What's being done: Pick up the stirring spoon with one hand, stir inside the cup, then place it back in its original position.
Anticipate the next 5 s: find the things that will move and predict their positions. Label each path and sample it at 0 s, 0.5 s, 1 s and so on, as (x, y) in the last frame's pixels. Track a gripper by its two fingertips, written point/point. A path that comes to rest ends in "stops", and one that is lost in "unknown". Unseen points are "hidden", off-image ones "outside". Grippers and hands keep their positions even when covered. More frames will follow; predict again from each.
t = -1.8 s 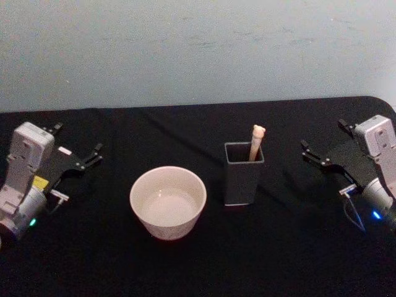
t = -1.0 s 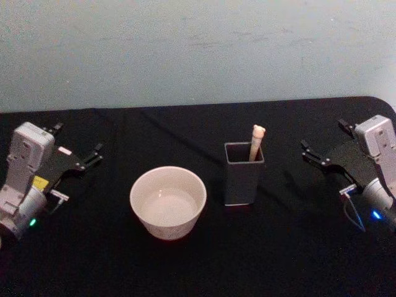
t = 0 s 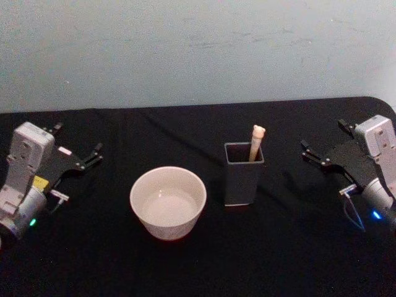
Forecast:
metal spoon with cream handle: (252, 160) (252, 160) (252, 160) (252, 160) (252, 160) (252, 160) (252, 160) (252, 160) (251, 160) (251, 151) (252, 129)
robot's right gripper: (306, 144)/(341, 124) (304, 142)/(340, 123) (286, 147)/(317, 127) (259, 150)/(285, 129) (242, 140)/(267, 120) (238, 144)/(263, 124) (239, 143)/(263, 124) (244, 138)/(257, 128) (249, 135)/(255, 131) (246, 129)/(252, 125) (254, 98)/(260, 93)

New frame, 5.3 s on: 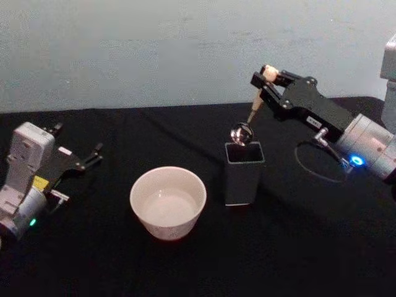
metal spoon with cream handle: (255, 108) (218, 123) (177, 153) (173, 170) (171, 173) (181, 171) (180, 194) (163, 184) (175, 175) (184, 184) (177, 186)
robot's right gripper: (257, 76)/(263, 71) (211, 90)/(216, 84) (171, 128)/(176, 120) (165, 147)/(169, 140) (163, 151)/(167, 144) (173, 149)/(178, 142) (171, 173)/(175, 165) (153, 163)/(158, 156) (168, 151)/(172, 144) (182, 154)/(187, 148) (163, 178)/(167, 170)

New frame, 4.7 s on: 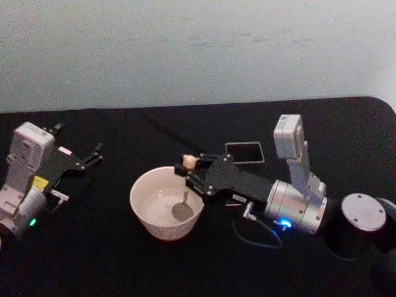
metal spoon with cream handle: (186, 190) (172, 183) (172, 179) (183, 176) (180, 190) (177, 192) (178, 184) (179, 175) (187, 178) (169, 196) (168, 174)
robot's right gripper: (179, 166)/(183, 160) (156, 168)/(161, 161) (165, 152)/(169, 146) (174, 151)/(179, 145) (179, 169)/(183, 162) (154, 169)/(158, 162) (159, 154)/(164, 147) (167, 150)/(172, 143) (179, 155)/(184, 149) (160, 176)/(165, 168) (159, 152)/(164, 146)

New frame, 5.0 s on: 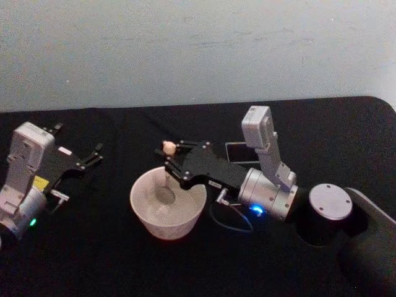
metal spoon with cream handle: (168, 174) (186, 153) (204, 131) (222, 109) (245, 116) (251, 130) (251, 145) (251, 157) (251, 160) stops
robot's right gripper: (159, 152)/(164, 146) (168, 148)/(173, 141) (180, 120)/(185, 113) (221, 86)/(227, 78) (247, 92)/(253, 85) (250, 106)/(255, 99) (249, 123)/(255, 118) (247, 135)/(253, 131) (247, 138)/(253, 134) (244, 138)/(255, 131) (236, 142)/(261, 126)

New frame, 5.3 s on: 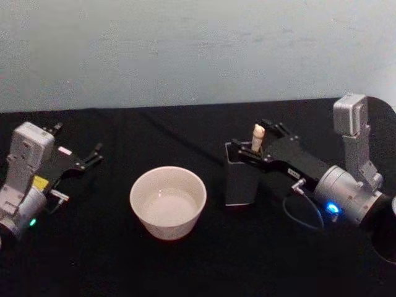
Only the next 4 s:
robot's right gripper: (236, 140)/(265, 121) (282, 91)/(320, 79) (275, 144)/(309, 131) stops

